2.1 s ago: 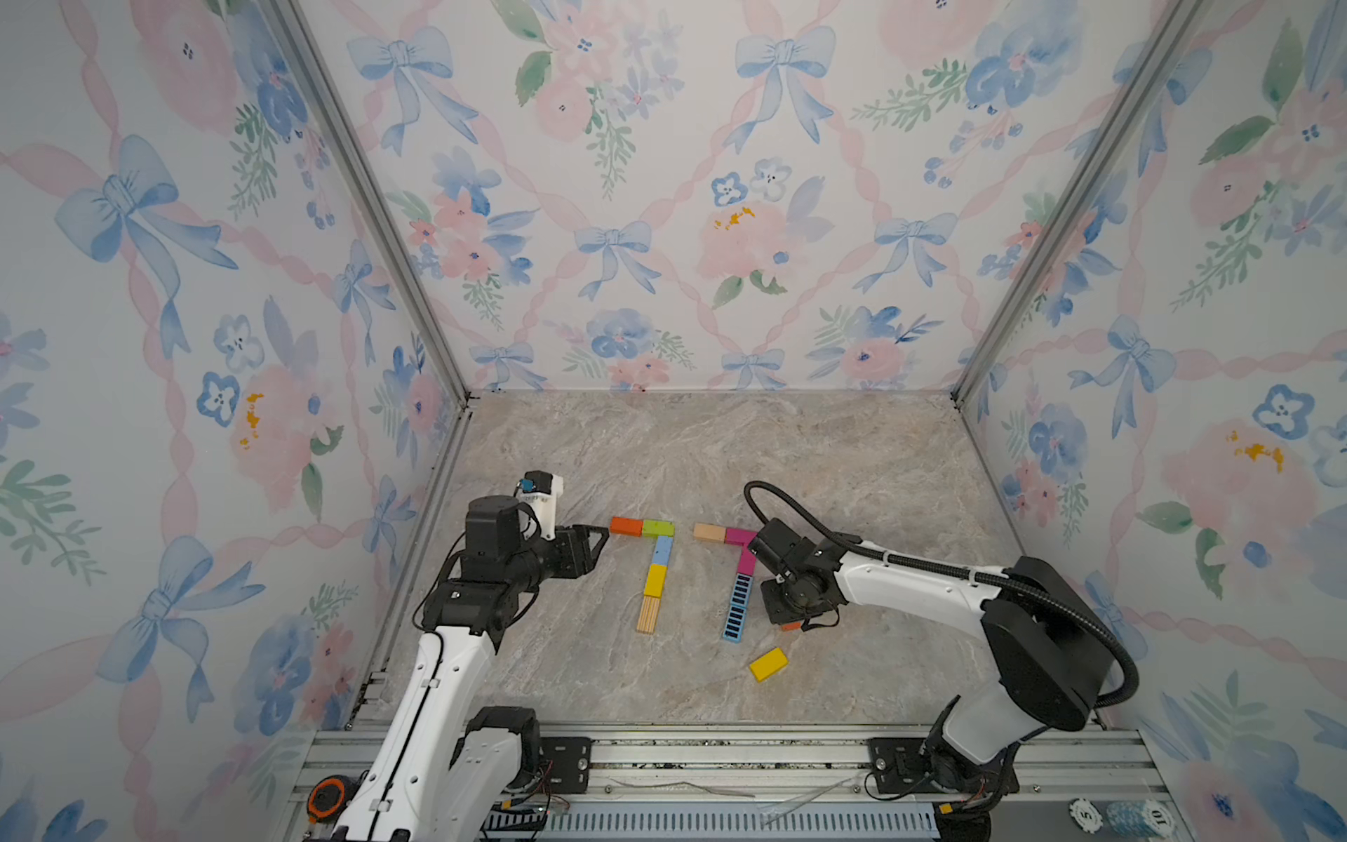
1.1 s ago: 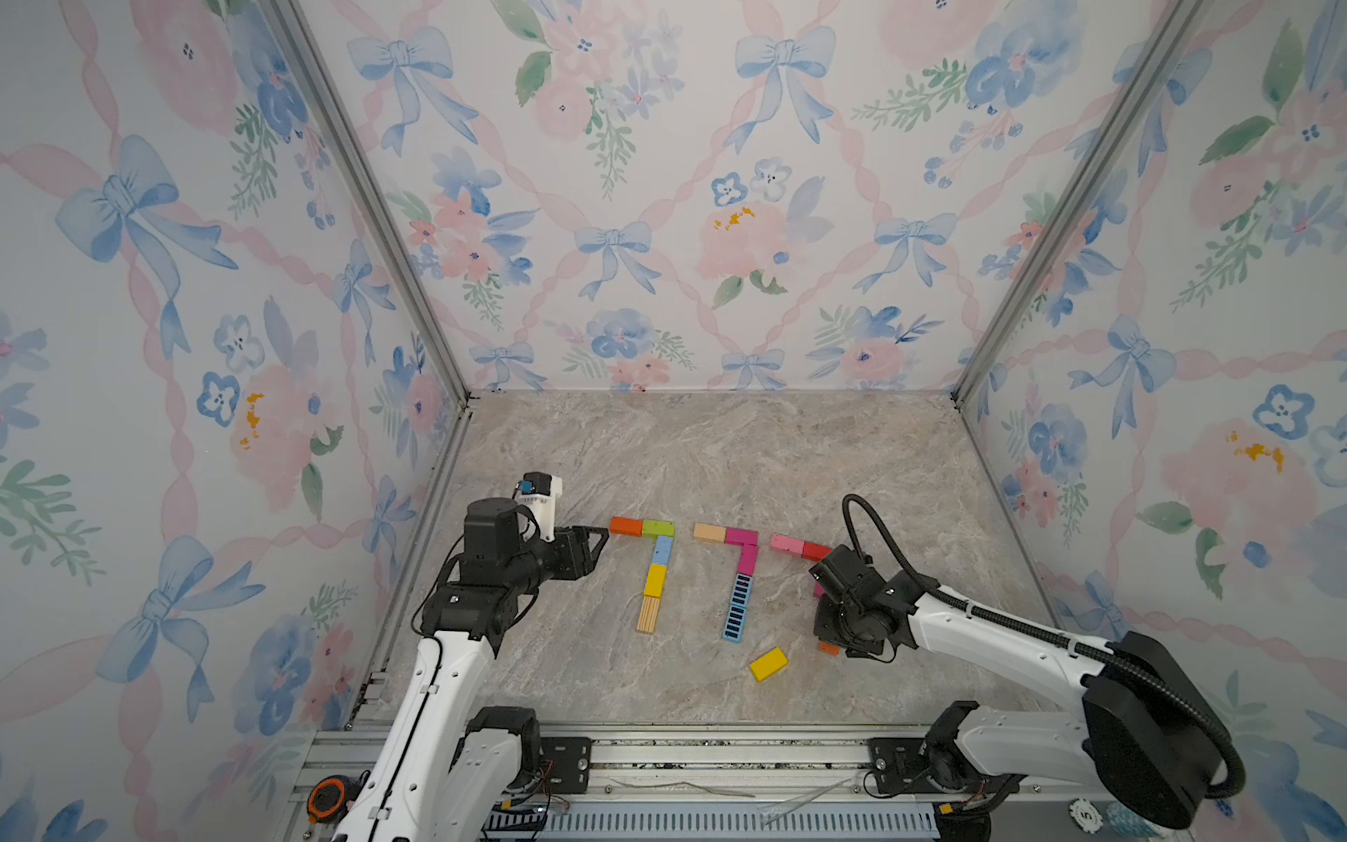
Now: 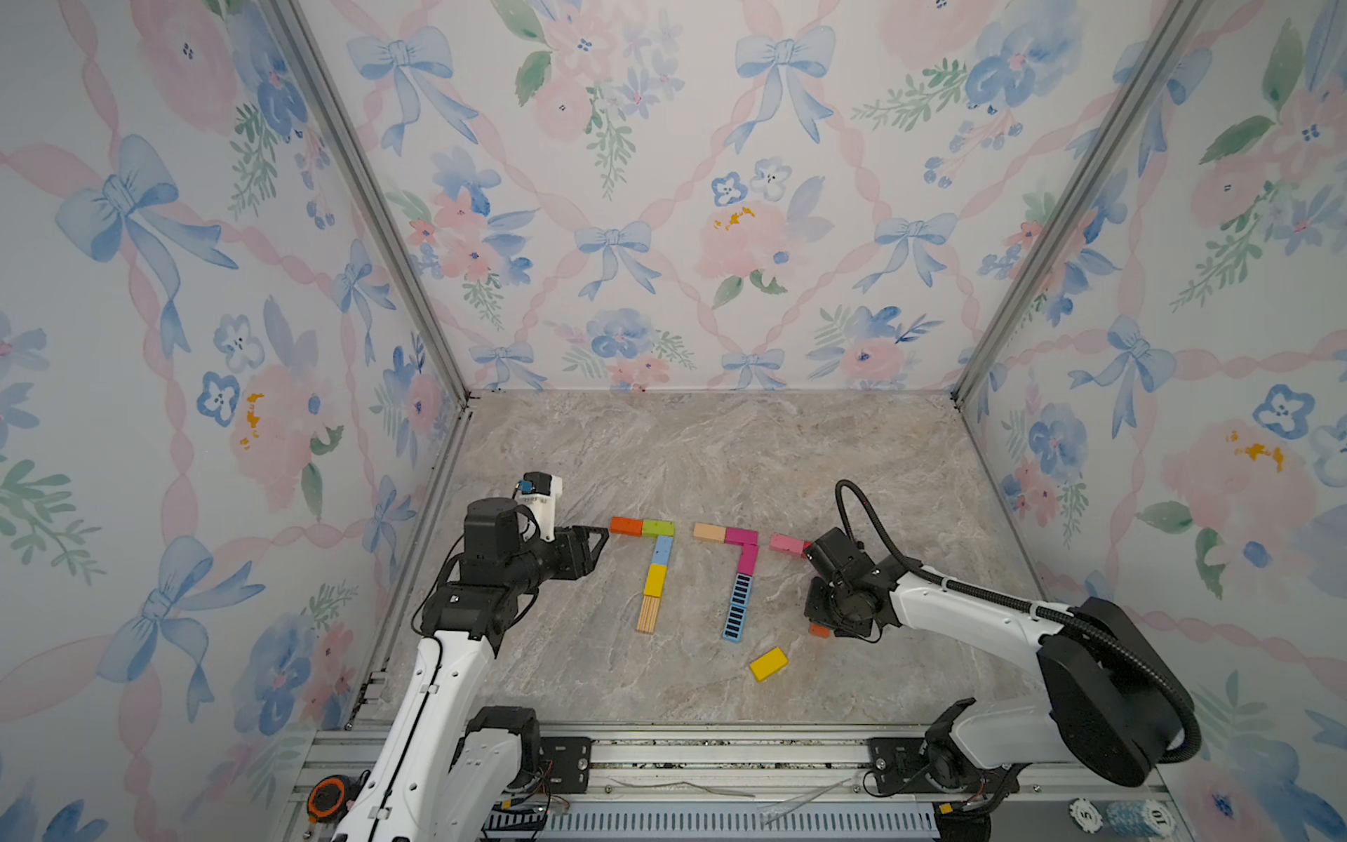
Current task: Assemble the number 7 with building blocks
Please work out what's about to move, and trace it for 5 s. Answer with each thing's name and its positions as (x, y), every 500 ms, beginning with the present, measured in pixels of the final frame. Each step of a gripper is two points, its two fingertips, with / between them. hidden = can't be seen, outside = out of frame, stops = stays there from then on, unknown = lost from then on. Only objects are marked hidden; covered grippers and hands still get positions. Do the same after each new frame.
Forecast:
robot's left gripper: (579, 534)/(607, 533) (579, 534)/(607, 533) (579, 533)/(607, 533) (620, 549)/(647, 555) (740, 614)/(766, 643) (762, 639)/(784, 671) (756, 649)/(775, 678) (757, 660)/(769, 679) (758, 663)/(769, 678) (780, 657)/(795, 667) (796, 663)/(812, 670)
robot's right gripper: (812, 608)/(826, 613) (811, 604)/(825, 610) (802, 597)/(826, 606) (814, 577)/(858, 596) (878, 546)/(914, 576) stops

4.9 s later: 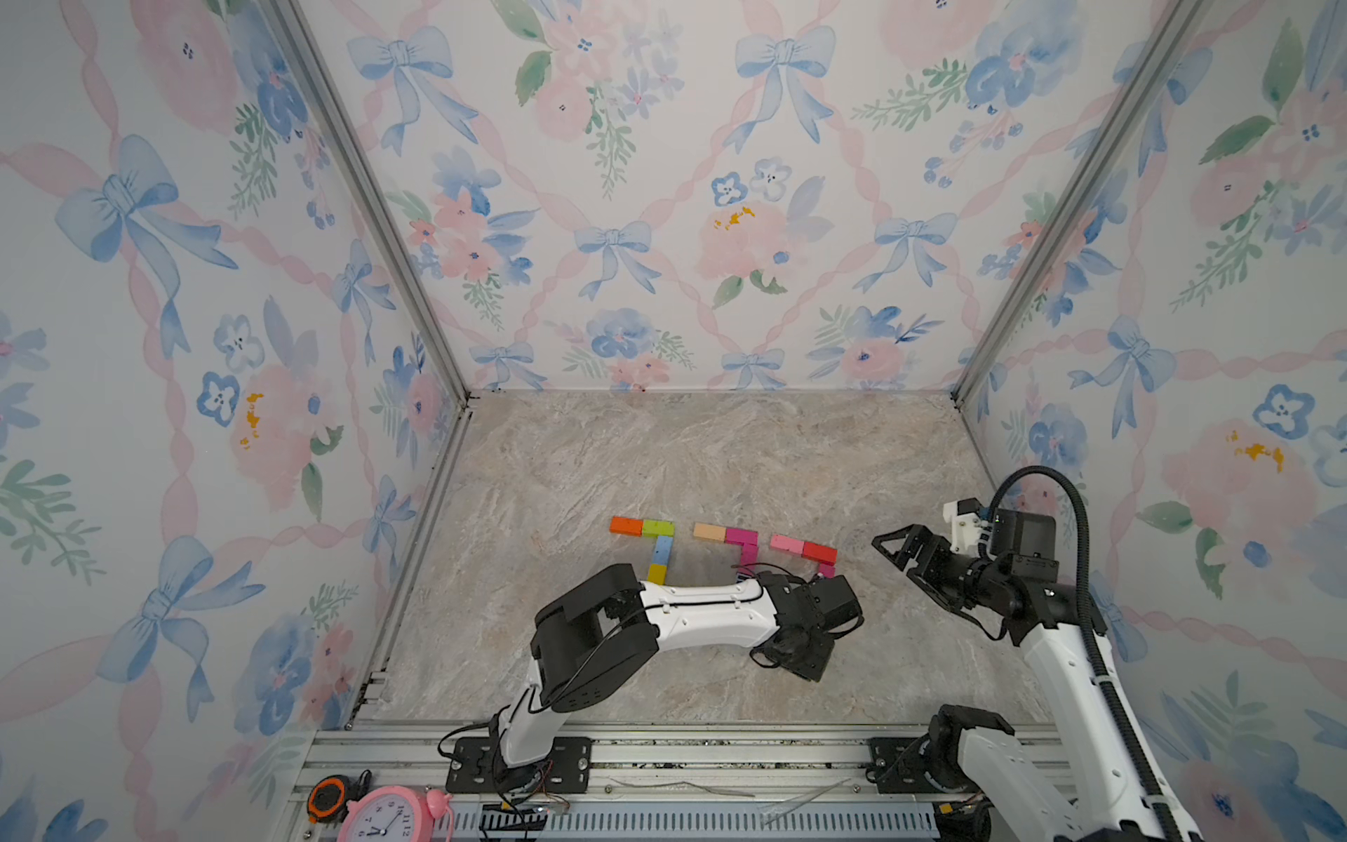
robot's left gripper: (796, 660)/(812, 668) (802, 664)/(818, 671) (803, 662)/(819, 669) (805, 654)/(821, 661) (803, 653)/(821, 659) (802, 651)/(826, 660) (804, 653)/(829, 662) (786, 641)/(820, 654) (658, 549)/(692, 549) (600, 550)/(633, 550) (600, 546)/(633, 547)
robot's right gripper: (876, 541)/(908, 568) (877, 541)/(908, 567) (877, 541)/(909, 566) (877, 542)/(909, 566) (877, 542)/(909, 566) (877, 542)/(910, 567) (877, 543)/(911, 566) (860, 554)/(892, 578) (806, 612)/(841, 637) (794, 624)/(829, 654) (792, 620)/(826, 649)

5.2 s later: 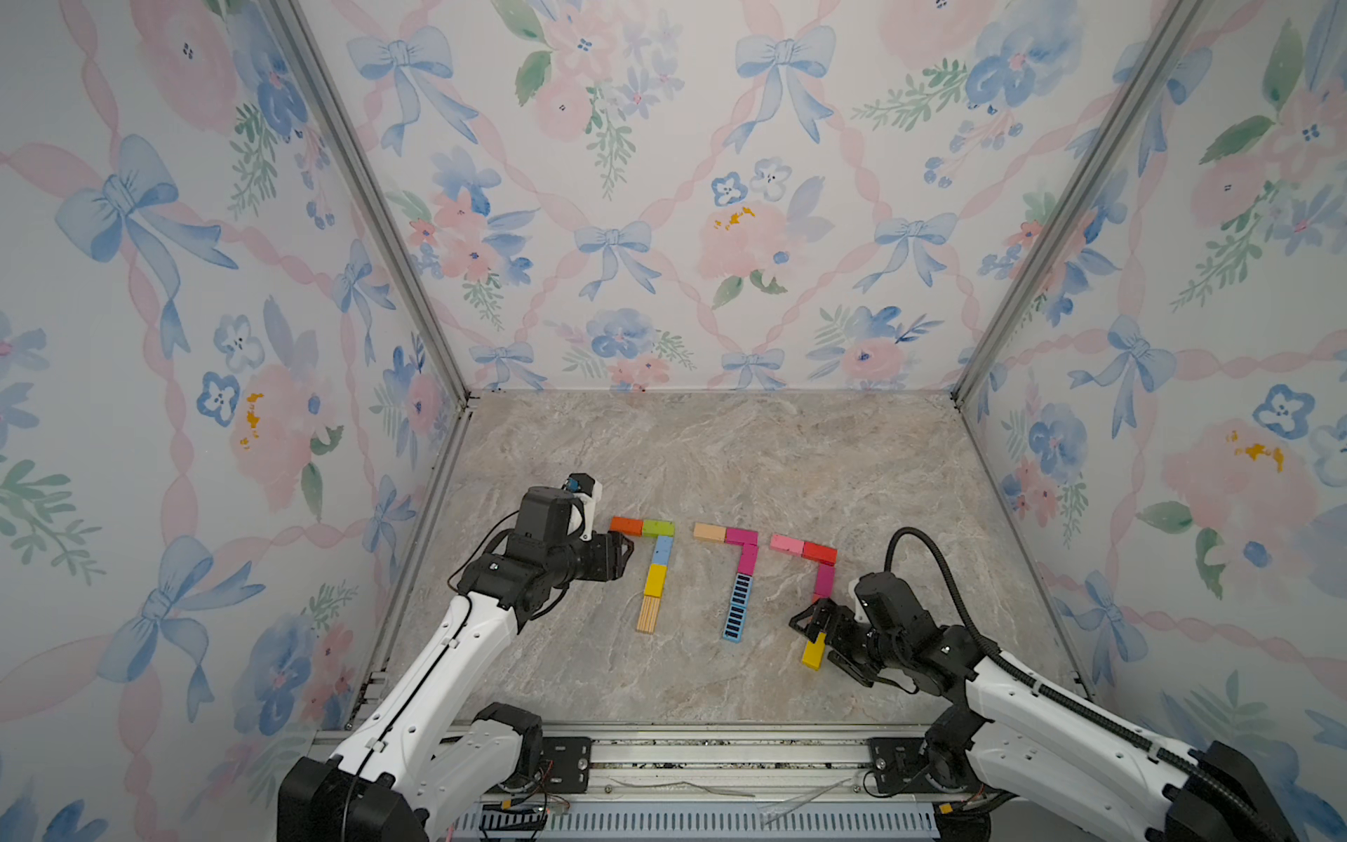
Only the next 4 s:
robot's left gripper: (600, 546)/(633, 547) (600, 546)/(633, 547) (601, 546)/(633, 548) (601, 547)/(634, 548) (595, 541)/(629, 542) (508, 543)/(563, 527) (495, 538)/(552, 524) (525, 530)/(578, 531) (536, 513)/(586, 518)
robot's right gripper: (792, 621)/(825, 651) (790, 619)/(823, 648) (791, 615)/(823, 645) (789, 611)/(820, 642) (829, 571)/(864, 600) (860, 515)/(906, 516) (865, 515)/(911, 515) (858, 507)/(903, 504) (861, 505)/(907, 503)

